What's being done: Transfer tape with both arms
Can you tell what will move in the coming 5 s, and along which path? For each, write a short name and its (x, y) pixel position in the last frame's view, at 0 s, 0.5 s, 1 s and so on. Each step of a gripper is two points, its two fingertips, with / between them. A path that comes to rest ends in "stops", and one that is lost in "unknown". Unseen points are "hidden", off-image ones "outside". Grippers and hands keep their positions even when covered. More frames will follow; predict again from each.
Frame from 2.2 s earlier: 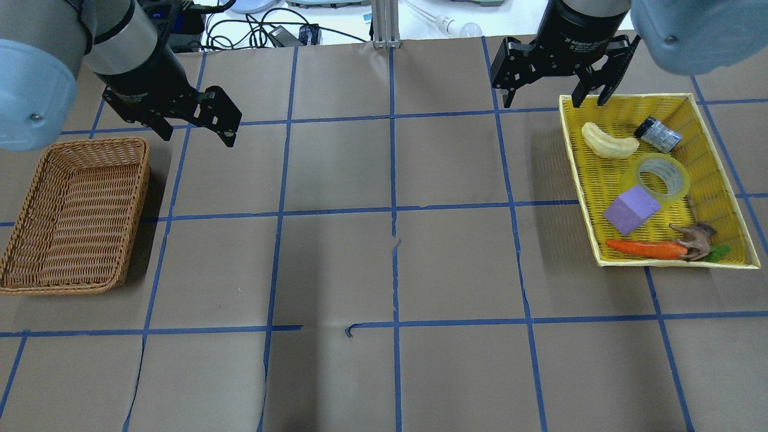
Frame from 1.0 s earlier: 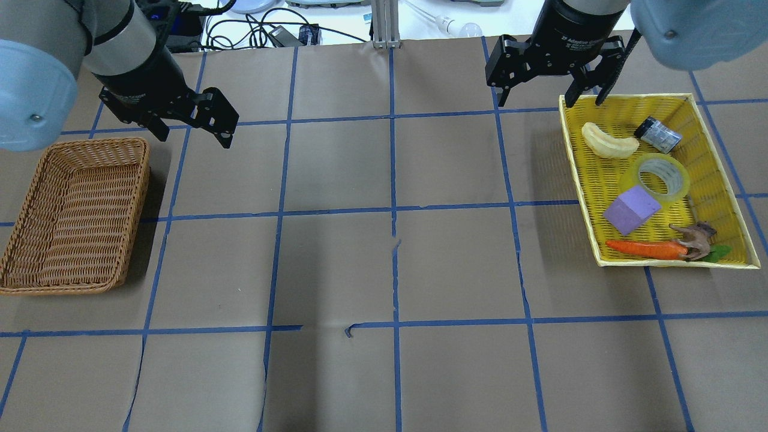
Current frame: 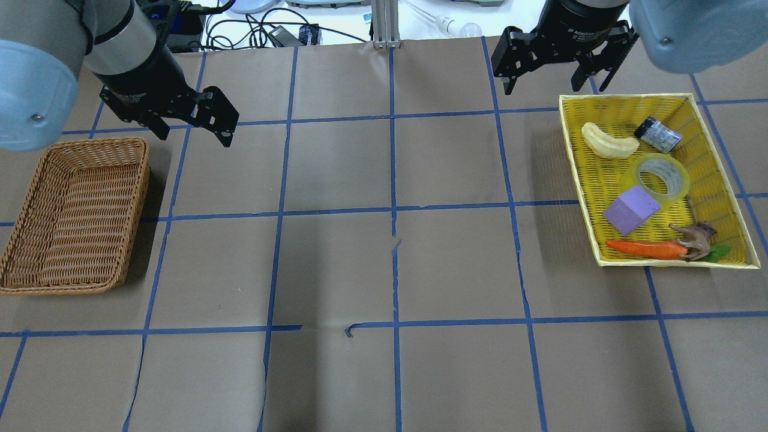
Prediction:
yellow tape roll: (659, 179) (659, 179) (659, 179) (659, 179) (659, 179) (659, 179) (659, 179) (659, 179) (667, 178) (675, 139) (596, 104)
robot's right gripper: (509, 89)/(572, 86) (530, 92)/(593, 90) (534, 93)/(597, 91) (542, 92)/(604, 88) (602, 98)/(657, 86) (672, 130)/(711, 112) (671, 166)/(702, 148) (663, 178)/(683, 166) (678, 171)/(686, 166) (696, 129)/(705, 125) (611, 98)/(621, 95)

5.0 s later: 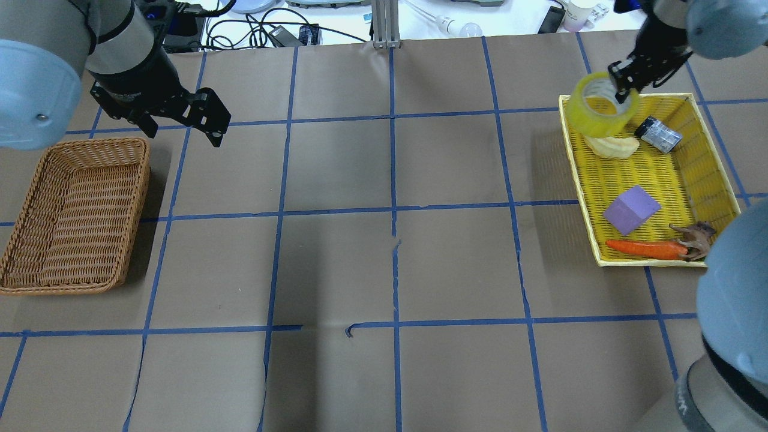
yellow tape roll: (602, 104) (469, 123) (419, 145) (389, 161) stops
robot's left gripper: (158, 134)/(217, 142) (158, 134)/(218, 142) (160, 135)/(219, 142) (160, 134)/(219, 141) (164, 135)/(222, 143) (166, 136)/(224, 143) (167, 137)/(225, 144) (191, 138)/(245, 136) (255, 133)/(299, 126) (312, 141)/(353, 136) (340, 164)/(380, 157)
robot's right gripper: (617, 98)/(627, 95) (489, 117)/(499, 116) (417, 157)/(427, 157) (408, 157)/(417, 156) (405, 162)/(422, 161) (395, 141)/(436, 139) (444, 103)/(494, 101) (509, 103)/(569, 98) (519, 114)/(581, 109) (517, 117)/(579, 112) (512, 118)/(574, 113)

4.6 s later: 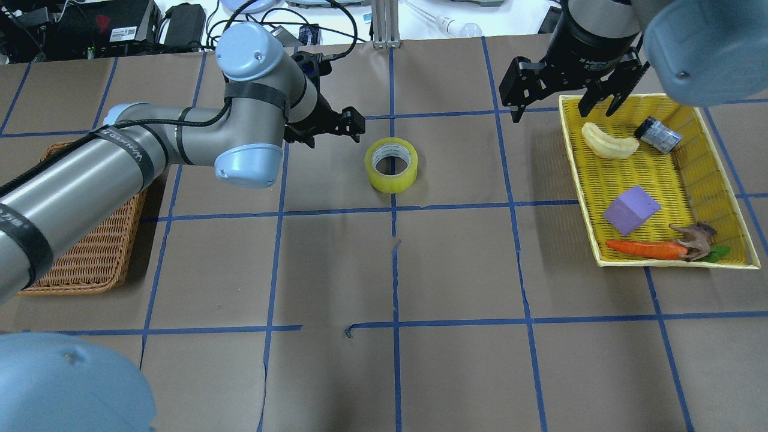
yellow tape roll: (391, 166) (391, 166) (391, 166) (387, 160) (341, 158) (237, 169) (134, 179) (71, 192) (79, 207) (85, 220) (85, 220)
robot's left gripper: (316, 144)/(357, 138) (342, 166)/(381, 159) (352, 176)/(384, 167) (366, 170)/(375, 168) (323, 138)/(333, 137) (188, 115)/(198, 115) (57, 154)/(67, 154) (49, 195)/(57, 195) (53, 208)/(65, 208) (21, 199)/(60, 197) (26, 149)/(78, 139)

